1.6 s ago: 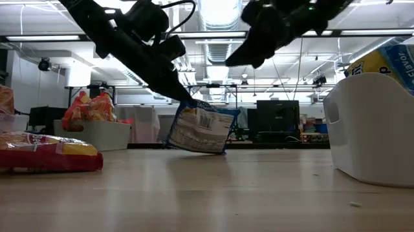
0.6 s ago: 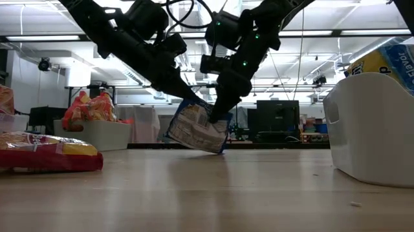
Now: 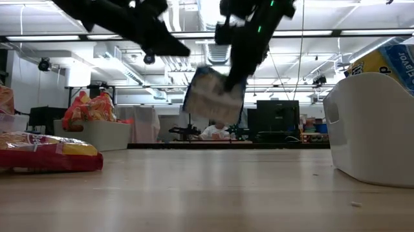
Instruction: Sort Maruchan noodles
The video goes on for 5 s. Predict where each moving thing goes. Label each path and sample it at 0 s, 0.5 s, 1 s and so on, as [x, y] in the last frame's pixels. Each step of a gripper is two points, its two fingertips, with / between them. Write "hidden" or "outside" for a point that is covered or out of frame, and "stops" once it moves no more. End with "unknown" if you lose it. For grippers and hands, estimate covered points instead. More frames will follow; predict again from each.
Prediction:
blue noodle packet: [215, 96] [291, 38] [356, 8] [369, 29] [379, 50] [384, 61] [385, 66] [387, 71] stops
red noodle packet: [45, 153] [45, 153] [45, 153] [45, 153] [45, 153] [45, 153] [45, 153] [45, 153] [61, 152] [80, 150] [100, 149]
robot's left gripper: [189, 57]/[189, 55] [178, 37]/[178, 32] [178, 41]/[178, 35] [178, 28]/[176, 20] [178, 16]/[175, 7] [177, 14]/[174, 5] [171, 7]/outside [169, 8]/outside [161, 54]/[158, 44] [73, 132]/[66, 133] [115, 134]/[115, 140]
robot's right gripper: [227, 90]/[227, 90] outside outside outside outside outside/[403, 13] [398, 23]/[398, 23] outside [374, 32]/[374, 32] [310, 35]/[310, 35] [303, 28]/[303, 28]

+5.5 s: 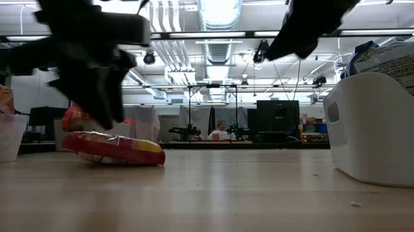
red noodle packet: [114, 149] [119, 151] [135, 148] [135, 148] [135, 148] [136, 149] [136, 149] [136, 149] [140, 143] [144, 133] [141, 133]
robot's left gripper: [122, 118]/[114, 123] [93, 144]/[80, 152] [128, 124]/[122, 132] [124, 101]/[119, 105] [128, 126]/[126, 130] [126, 150]/[125, 155] [127, 153]/[126, 158] [129, 151]/[128, 156] [132, 144]/[132, 148] [143, 87]/[143, 85] [138, 79]/[139, 74]
robot's right gripper: [268, 52]/[268, 52] [239, 67]/[239, 67] [226, 61]/[229, 69] [207, 91]/[219, 105] [177, 118]/[194, 132] [167, 133]/[184, 150] [157, 125]/[173, 144] [148, 126]/[160, 143] [152, 138]/[154, 140] [150, 120]/[150, 121] [148, 109]/[148, 109]

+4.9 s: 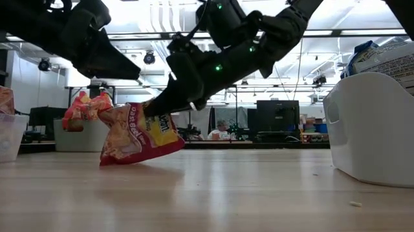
red noodle packet: [140, 133] [142, 133] [143, 133] [145, 129] [135, 88] [83, 19] [8, 14] hidden hidden hidden hidden
robot's left gripper: [138, 76]/[139, 70] [136, 98]/[133, 94] [140, 117]/[139, 117] [142, 114]/[142, 114] [146, 66]/[146, 66] [97, 2]/[97, 2] outside outside outside outside outside
robot's right gripper: [147, 111]/[148, 111] [149, 108]/[149, 108] [148, 108]/[149, 108] [154, 102]/[159, 103] [201, 47]/[204, 56] [228, 35]/[228, 45] [228, 39]/[228, 50] [228, 38]/[228, 49] stops

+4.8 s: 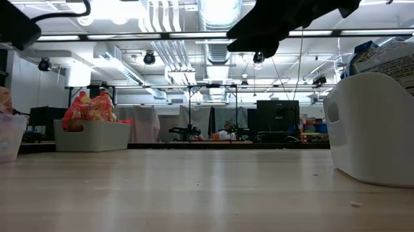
robot's left gripper: outside outside outside outside [101, 32]/[101, 32] stops
robot's right gripper: [227, 34]/[228, 47] [242, 29]/[237, 41] [294, 26]/[284, 36] [323, 23]/[313, 32] [324, 35]/[318, 41] [321, 47]/[316, 53] stops

